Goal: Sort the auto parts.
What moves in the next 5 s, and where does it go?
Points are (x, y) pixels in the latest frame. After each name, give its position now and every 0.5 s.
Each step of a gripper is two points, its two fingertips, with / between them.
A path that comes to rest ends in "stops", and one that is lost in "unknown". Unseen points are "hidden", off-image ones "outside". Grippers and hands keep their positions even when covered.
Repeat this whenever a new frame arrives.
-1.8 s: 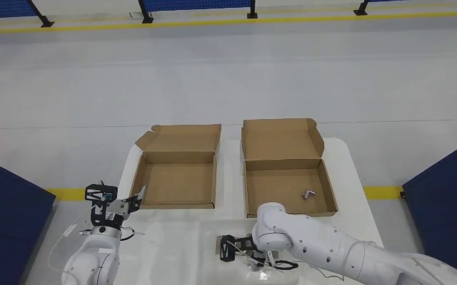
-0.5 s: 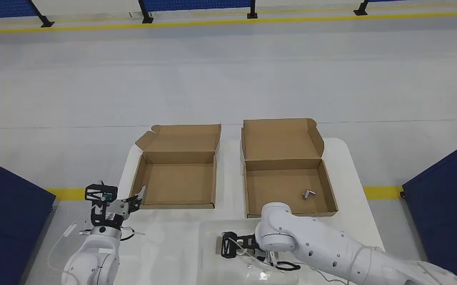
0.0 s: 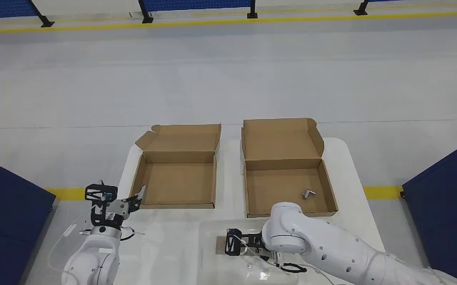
small straight metal fitting: hidden hidden hidden (259, 253) (263, 245) (267, 238) (275, 233) (287, 225) (306, 207) (326, 188) (327, 194)
robot's right gripper: (258, 251)/(258, 250) (254, 251)/(254, 250) (258, 253)/(258, 252) (262, 254)/(262, 253) (264, 246)/(264, 245) (271, 237)/(271, 237) (279, 231)/(278, 230) (288, 232)/(286, 231) (297, 228)/(296, 227) (328, 193)/(326, 193) (345, 193)/(343, 193)

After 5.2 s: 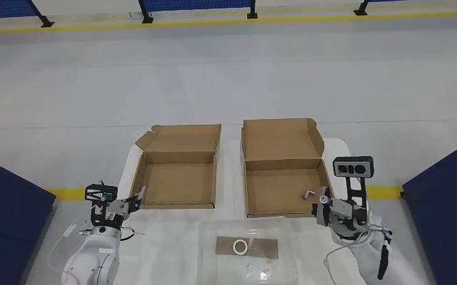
small straight metal fitting: (324, 199) (337, 199) (340, 202) (343, 206) (354, 206) (340, 203) (314, 197) (292, 188) (286, 184) hidden hidden
robot's right gripper: (330, 202)/(328, 202) (345, 200)/(343, 200) (351, 205)/(349, 205) (341, 209)/(339, 209) (360, 209)/(358, 209) (348, 196)/(346, 196) (323, 200)/(323, 200) (292, 188)/(293, 188) (287, 184)/(287, 184) (294, 175)/(295, 175) (286, 177)/(286, 177)

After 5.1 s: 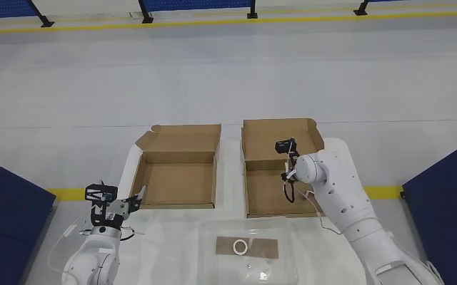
robot's right gripper: (286, 177)/(286, 177) (285, 179)/(286, 179) (284, 181)/(285, 181) (284, 182)/(285, 182) (273, 180)/(295, 176) (268, 185)/(302, 174) (262, 189)/(294, 171) (260, 208)/(284, 178) (246, 236)/(259, 194) (246, 246)/(255, 203) (245, 264)/(247, 218)

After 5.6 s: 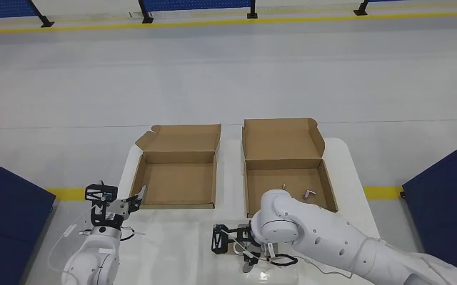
robot's right gripper: (246, 274)/(246, 227) (249, 277)/(249, 231) (252, 280)/(252, 234) (251, 281)/(251, 235) (253, 284)/(251, 237) (252, 284)/(250, 238) outside/(248, 238) (251, 277)/(250, 252) (248, 275)/(247, 254) (248, 264)/(248, 263) (249, 264)/(249, 263)

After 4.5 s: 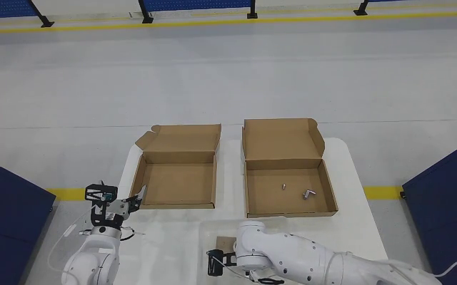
small silver nut: hidden hidden hidden hidden hidden hidden (242, 276) (250, 268) (257, 261) (265, 257) (296, 237)
robot's right gripper: (248, 264)/(248, 263) (249, 264)/(249, 263) (245, 265)/(245, 263) (234, 269)/(234, 268) (243, 267)/(243, 266) (241, 265)/(241, 264) (243, 276)/(243, 275) (242, 271)/(241, 270) (260, 258)/(259, 256) (263, 253)/(262, 251) (305, 231)/(303, 230)

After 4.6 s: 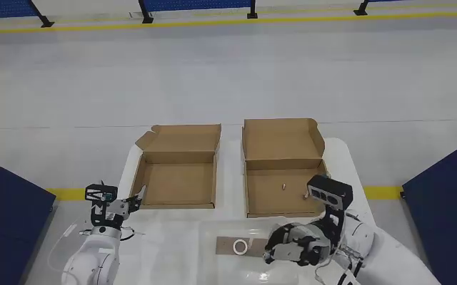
small silver nut: (267, 256) (303, 232) (313, 214) (323, 196) (320, 192) (317, 188) (315, 182) (326, 181) (336, 180) (317, 187) (317, 187)
robot's right gripper: (271, 251)/(269, 250) (310, 228)/(308, 227) (316, 222)/(313, 221) (328, 193)/(325, 193) (323, 191)/(320, 191) (323, 182)/(321, 182) (319, 179)/(317, 179) (300, 185)/(298, 185) (339, 176)/(336, 177) (321, 184)/(318, 184) (323, 183)/(320, 184)

